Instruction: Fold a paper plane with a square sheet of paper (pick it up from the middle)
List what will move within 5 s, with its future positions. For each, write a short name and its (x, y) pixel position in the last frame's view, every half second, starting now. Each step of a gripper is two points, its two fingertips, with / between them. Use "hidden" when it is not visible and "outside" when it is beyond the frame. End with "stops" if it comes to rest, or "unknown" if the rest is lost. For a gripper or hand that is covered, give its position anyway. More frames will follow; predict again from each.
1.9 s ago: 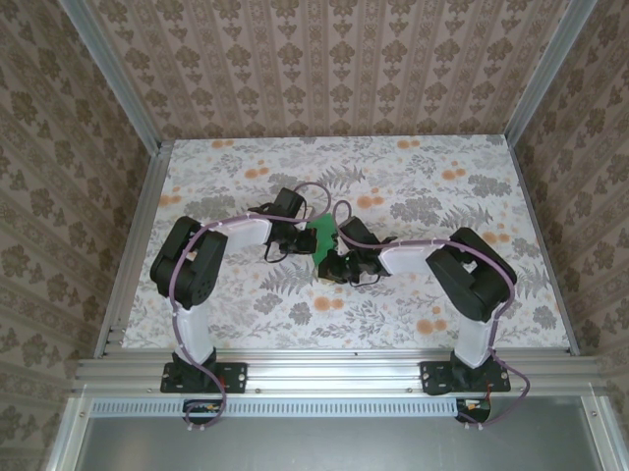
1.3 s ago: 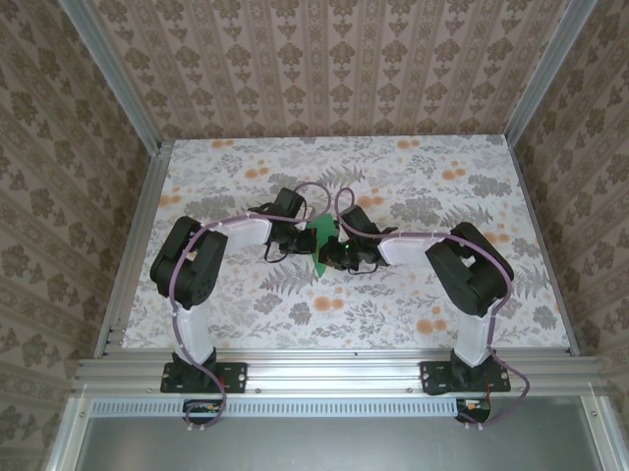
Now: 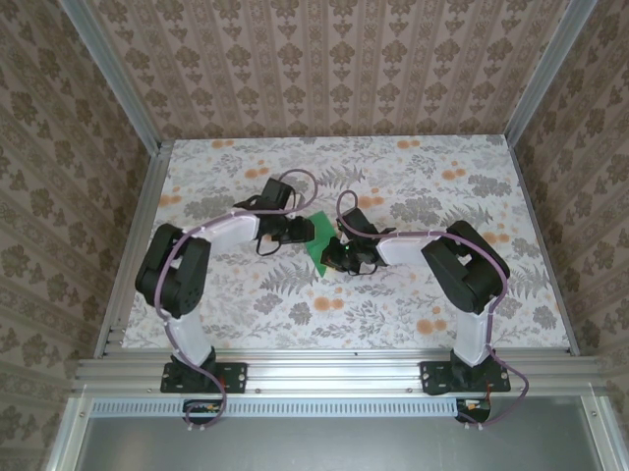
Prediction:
robot's left gripper: (302, 238)/(311, 237) (316, 250)/(316, 250) stops
robot's right gripper: (323, 264)/(325, 265) (323, 264)/(324, 265) (322, 262)/(324, 263) (322, 255)/(324, 256) (326, 249)/(328, 250) (328, 242)/(330, 243) (333, 226)/(334, 226) (329, 242)/(330, 242) (332, 238)/(333, 239) (337, 231)/(338, 232) (324, 262)/(325, 263)

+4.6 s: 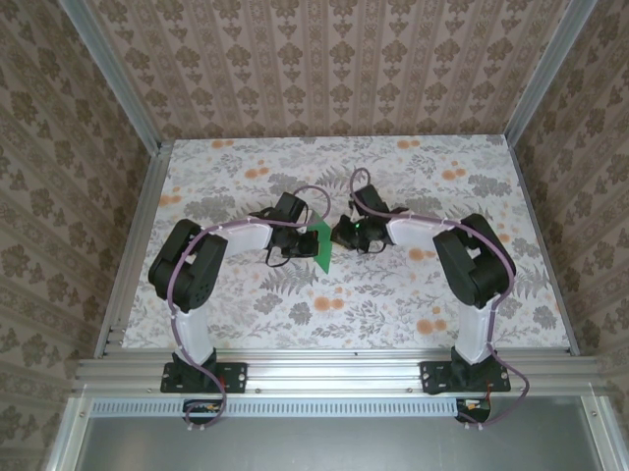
green folded paper: (316, 240) (317, 240) (318, 240) (320, 241) (323, 243) (326, 246) (342, 259) (350, 266) (349, 265) stops
robot's left gripper: (314, 253)/(314, 253) (314, 253)/(314, 253) (315, 254)/(315, 254) (313, 252)/(317, 252) (280, 257)/(294, 254) (272, 261)/(292, 256) (313, 278)/(326, 277) (341, 284)/(345, 284) (342, 295)/(342, 295) (338, 300)/(338, 300) (337, 300)/(337, 300)
robot's right gripper: (332, 241)/(333, 242) (323, 266)/(324, 266) (326, 275)/(328, 276) (342, 254)/(348, 257) (312, 222)/(320, 224) (319, 228)/(328, 230) (356, 253)/(365, 259) (366, 237)/(374, 243) (361, 268)/(362, 268) (342, 286)/(343, 286) (342, 285)/(343, 285)

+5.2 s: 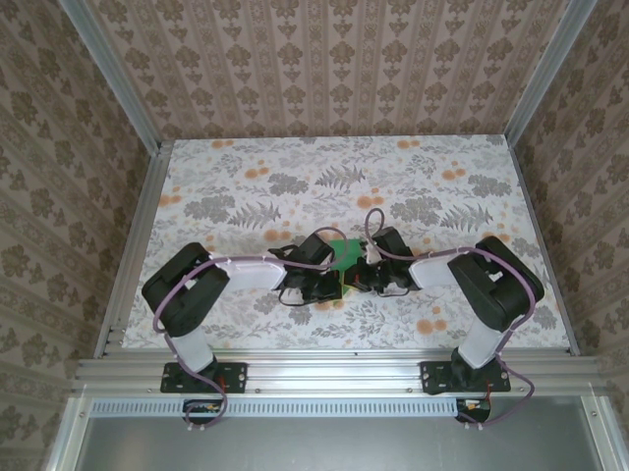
green folded paper: (344, 263) (345, 263) (346, 263) (347, 263) (347, 263) (347, 263) (348, 263) (352, 264) (357, 265) (367, 269) (368, 270)
robot's left gripper: (337, 299)/(337, 299) (338, 299)/(339, 298) (336, 299)/(338, 299) (335, 272)/(340, 271) (334, 270)/(336, 269) (331, 272)/(331, 272) (331, 272)/(331, 272) (331, 272)/(331, 272) (333, 277)/(340, 276) (343, 285)/(356, 292) (352, 286)/(362, 295)
robot's right gripper: (343, 283)/(343, 283) (354, 272)/(355, 272) (368, 256)/(372, 259) (370, 260)/(384, 270) (364, 267)/(378, 277) (357, 272)/(367, 279) (354, 268)/(361, 274) (353, 272)/(354, 273) (364, 275)/(364, 275) (372, 279)/(373, 279) (372, 279)/(372, 279)

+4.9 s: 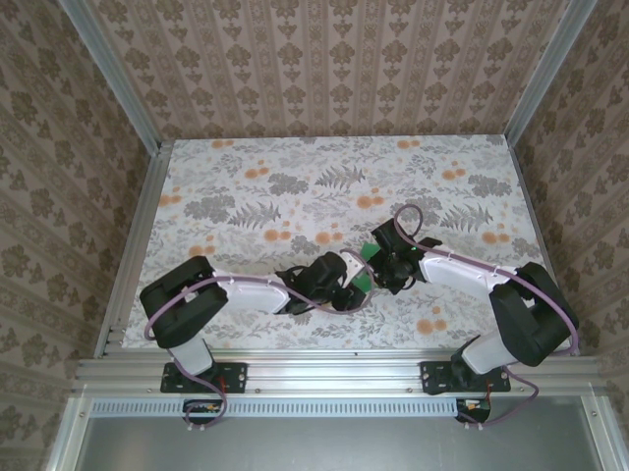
green folded paper: (368, 270) (368, 270) (369, 270) (368, 270) (367, 270) (361, 263) (359, 262) (356, 260) stops
robot's left gripper: (351, 286)/(361, 295) (353, 284)/(360, 290) (345, 289)/(350, 293) (349, 287)/(353, 291) (351, 289)/(351, 289) (345, 282)/(345, 282) (343, 281)/(343, 281) (342, 280)/(343, 280) (338, 266)/(346, 268) (336, 261)/(340, 261) (345, 271)/(346, 270)
robot's right gripper: (372, 279)/(372, 279) (372, 280)/(372, 280) (373, 279)/(373, 280) (371, 279)/(371, 279) (367, 272)/(373, 280) (371, 259)/(379, 267) (364, 273)/(365, 274) stops

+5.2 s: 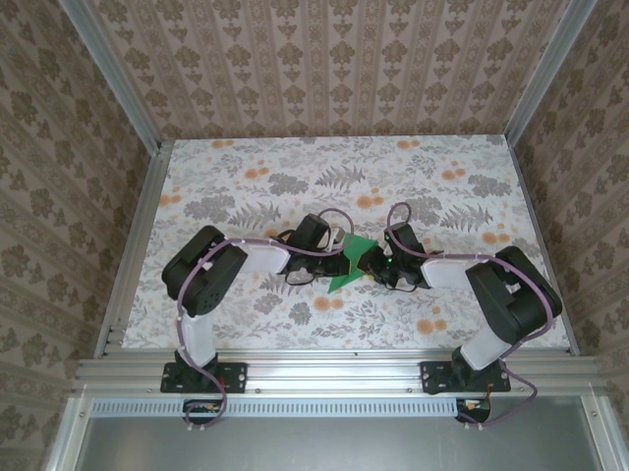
robot's left gripper: (347, 271)/(349, 271) (344, 264)/(346, 263) (337, 267)/(339, 267) (336, 267)/(337, 267) (334, 270)/(339, 268) (337, 272)/(344, 272) (337, 274)/(342, 274) (338, 273)/(344, 273) stops

